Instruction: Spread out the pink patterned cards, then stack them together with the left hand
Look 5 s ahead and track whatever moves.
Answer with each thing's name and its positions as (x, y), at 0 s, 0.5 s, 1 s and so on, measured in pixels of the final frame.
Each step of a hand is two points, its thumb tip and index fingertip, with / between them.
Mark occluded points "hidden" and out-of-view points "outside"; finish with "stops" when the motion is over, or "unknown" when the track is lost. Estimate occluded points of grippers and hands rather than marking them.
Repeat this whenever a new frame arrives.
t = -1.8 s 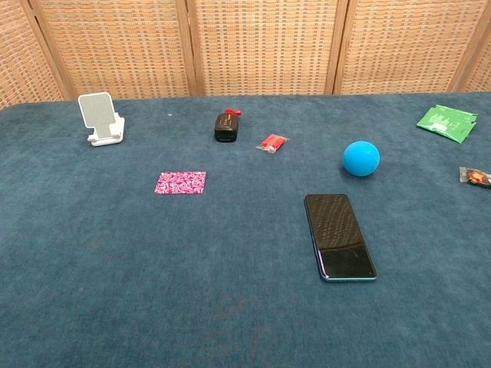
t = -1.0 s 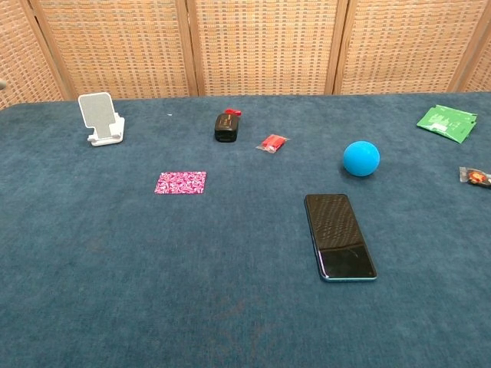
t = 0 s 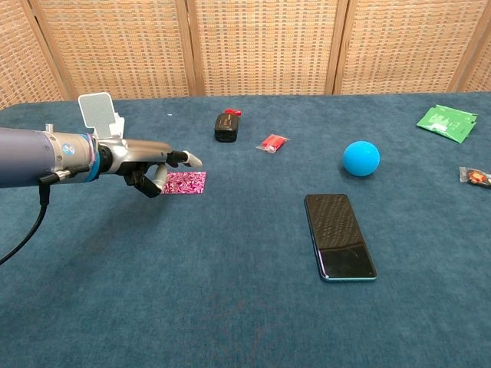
pink patterned card: (180, 182) (179, 196) (178, 215) (176, 230) (175, 235) stops
pink patterned card: (180, 182) (180, 187) (180, 190) (180, 190) (180, 190) (145, 186) (117, 182) (107, 180) stops
left robot hand: (163, 166)/(200, 165) (162, 188)/(203, 188) (158, 213)/(204, 215) (157, 207)/(206, 207) (164, 186)/(210, 182) (127, 188)/(171, 185) (114, 174)/(147, 149) (139, 176)/(161, 139) (161, 190)/(176, 157) (172, 197)/(184, 168) (181, 197)/(190, 171)

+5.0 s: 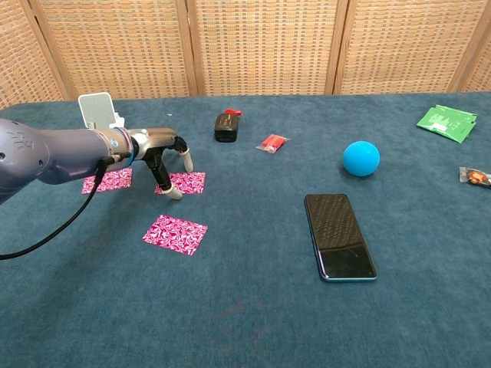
pink patterned card: (180, 182) (178, 183) (175, 183) (180, 185) (186, 203) (178, 225) (175, 232) stops
left robot hand: (181, 197)/(190, 171) (180, 197)/(187, 172) (178, 195)/(184, 172) (182, 197)/(190, 174) (183, 218)/(199, 194) (172, 243)/(192, 217) (170, 248)/(189, 222) (170, 249)/(188, 222) (168, 246)/(190, 216) (159, 227)/(182, 194) (125, 196)/(142, 166)

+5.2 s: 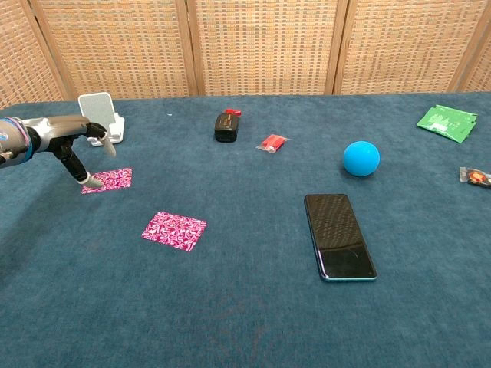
pink patterned card: (107, 180) (107, 180) (107, 180) (107, 180) (107, 181) (106, 181) (113, 179) (133, 180) (170, 202) (174, 218) (175, 226)
left robot hand: (103, 185)/(114, 156) (101, 190)/(108, 165) (104, 194)/(111, 169) (104, 194)/(111, 171) (104, 193)/(111, 171) (104, 193)/(110, 171) (110, 191)/(117, 169) (128, 193)/(138, 169) (160, 217)/(179, 189) (165, 232)/(183, 203) (165, 241)/(184, 212)

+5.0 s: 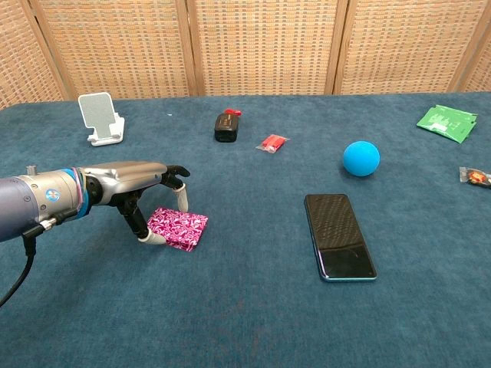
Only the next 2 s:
left robot hand: (165, 241)/(184, 212) (159, 243)/(178, 214) (162, 244)/(180, 215) (160, 241)/(183, 207) (160, 238)/(187, 197)

